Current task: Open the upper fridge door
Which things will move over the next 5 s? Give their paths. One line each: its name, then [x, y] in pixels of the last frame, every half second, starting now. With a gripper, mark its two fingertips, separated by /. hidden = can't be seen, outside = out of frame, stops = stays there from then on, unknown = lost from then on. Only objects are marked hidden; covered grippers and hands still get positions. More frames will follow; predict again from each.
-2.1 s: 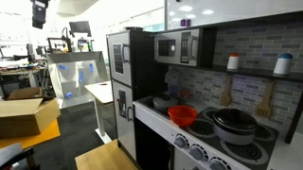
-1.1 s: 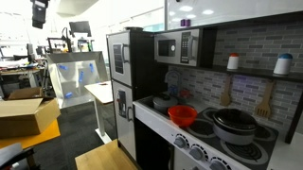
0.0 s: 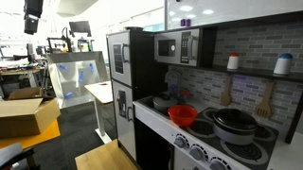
gripper: [33, 32]/[30, 34] [35, 44]/[37, 43] [47, 50]/[55, 46] [69, 57]/[72, 55] [84, 52]/[82, 52] [101, 55]/[95, 54] [110, 61]/[102, 59] [118, 56]/[109, 54] [124, 52]/[115, 51] [125, 54]/[116, 55] [126, 54]/[117, 55]

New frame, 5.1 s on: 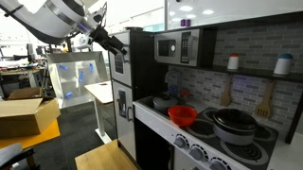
gray toy fridge door with window: [120, 58] [120, 58] [120, 58] [120, 58] [120, 58] [120, 58] [115, 58] [102, 59] [91, 59] stops
gripper: [126, 54]/[117, 55] [126, 56]/[120, 57] [126, 57]/[125, 58] [126, 58]/[125, 58] [126, 59]/[125, 58] [127, 59]/[125, 59] [123, 60]/[121, 60] [98, 61]/[96, 60] [65, 64]/[63, 63] [52, 63]/[50, 61] [53, 62]/[50, 60]

